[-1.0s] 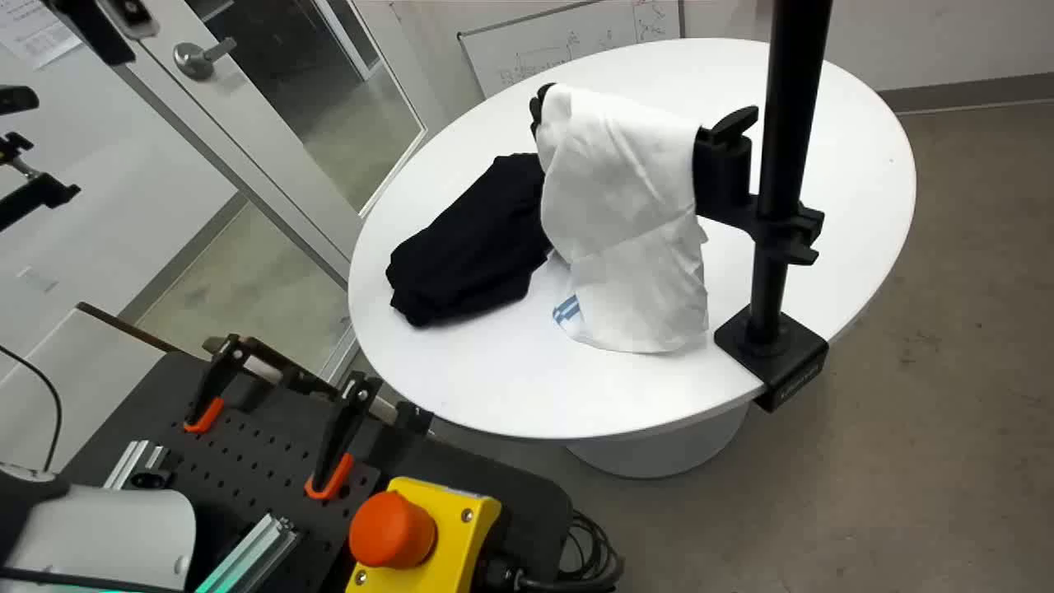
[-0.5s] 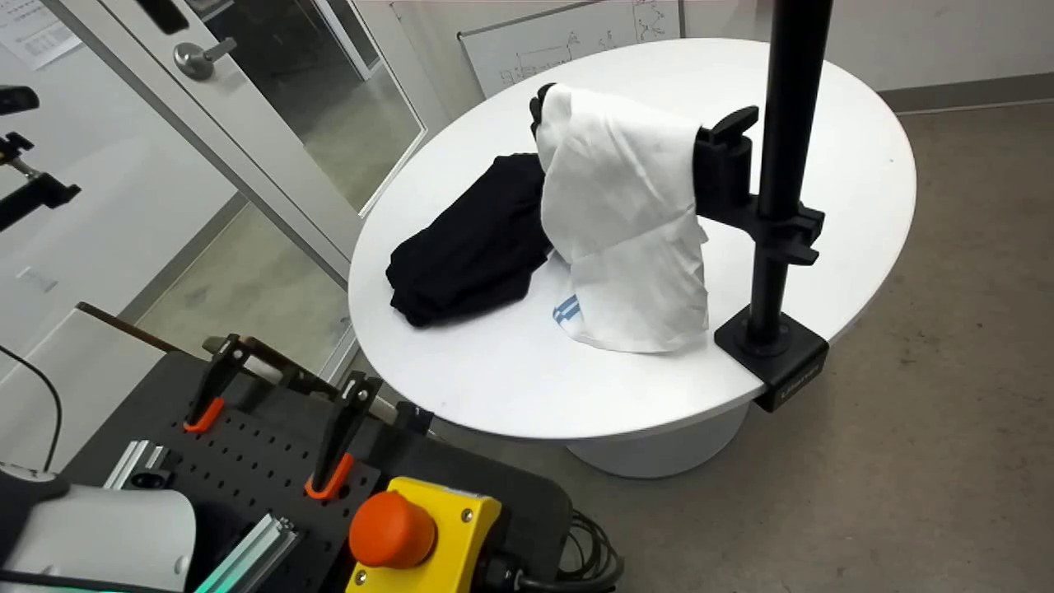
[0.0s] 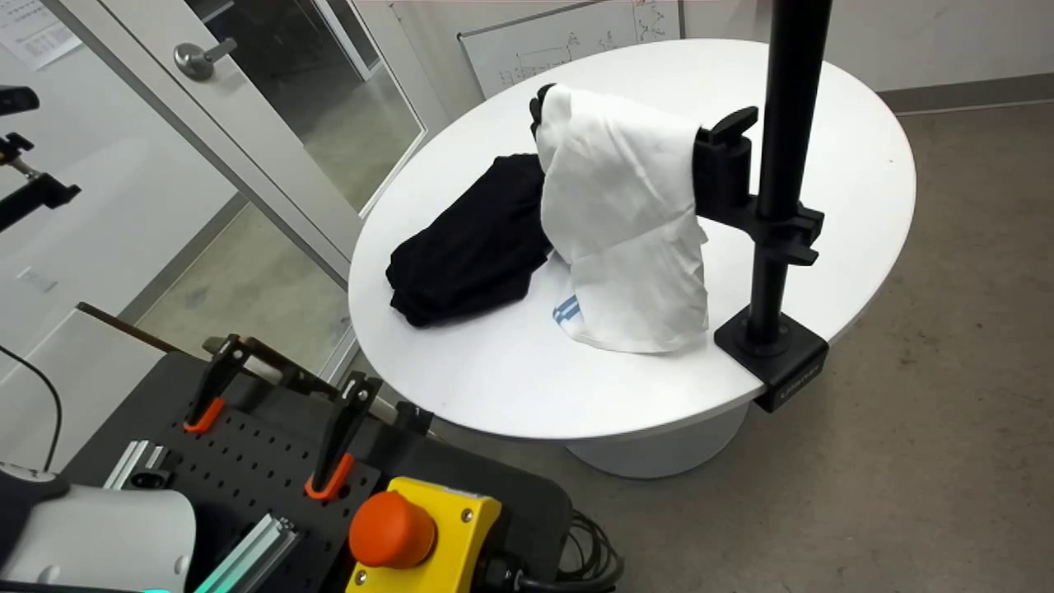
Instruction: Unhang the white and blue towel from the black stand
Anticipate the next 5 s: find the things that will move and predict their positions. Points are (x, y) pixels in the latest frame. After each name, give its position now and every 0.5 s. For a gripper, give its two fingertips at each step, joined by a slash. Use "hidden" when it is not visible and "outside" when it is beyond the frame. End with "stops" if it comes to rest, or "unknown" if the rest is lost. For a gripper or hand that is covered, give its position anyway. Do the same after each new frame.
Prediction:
white towel with blue stripes: (624, 221) (624, 221) (624, 221) (624, 221) (624, 221) (624, 220) (620, 218) (618, 216) (586, 193) (525, 153) (460, 117)
black two-finger gripper: outside outside outside (552, 47)/(594, 63) (552, 66)/(590, 88) (556, 82)/(585, 104) (564, 95)/(577, 104) (561, 91)/(572, 100) (529, 51)/(539, 59) (497, 12)/(507, 18) outside

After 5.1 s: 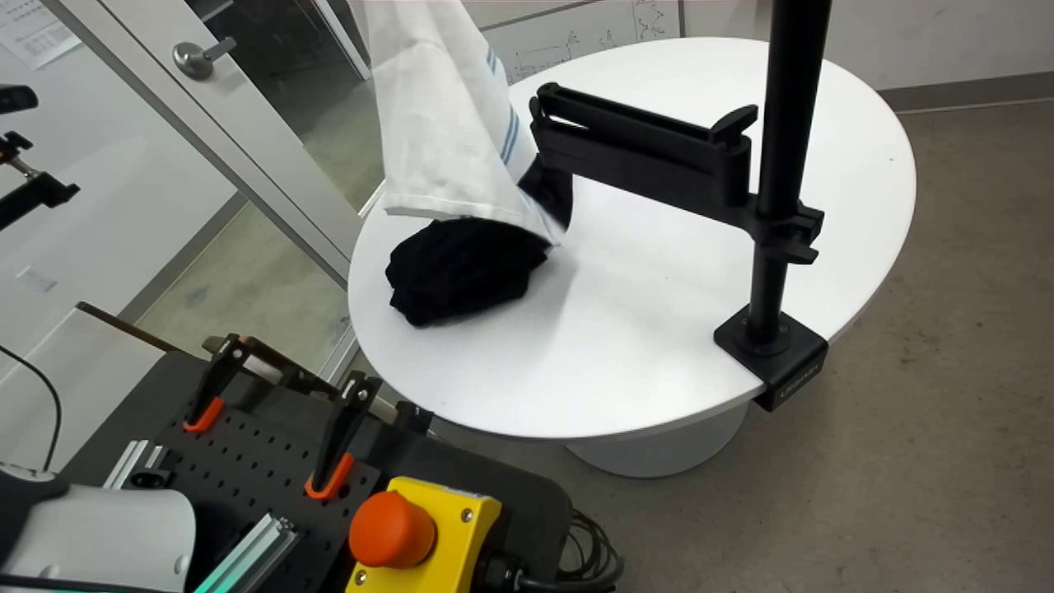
white towel with blue stripes: (451, 112) (377, 95) (319, 116) (240, 120) (191, 119) (269, 161) (351, 197) (386, 200) (400, 209) (410, 221) (420, 232)
black two-finger gripper: outside outside outside outside outside outside (263, 58)/(271, 55) (337, 70)/(345, 68) (377, 81)/(385, 82) (375, 64)/(396, 75) (372, 48)/(407, 68)

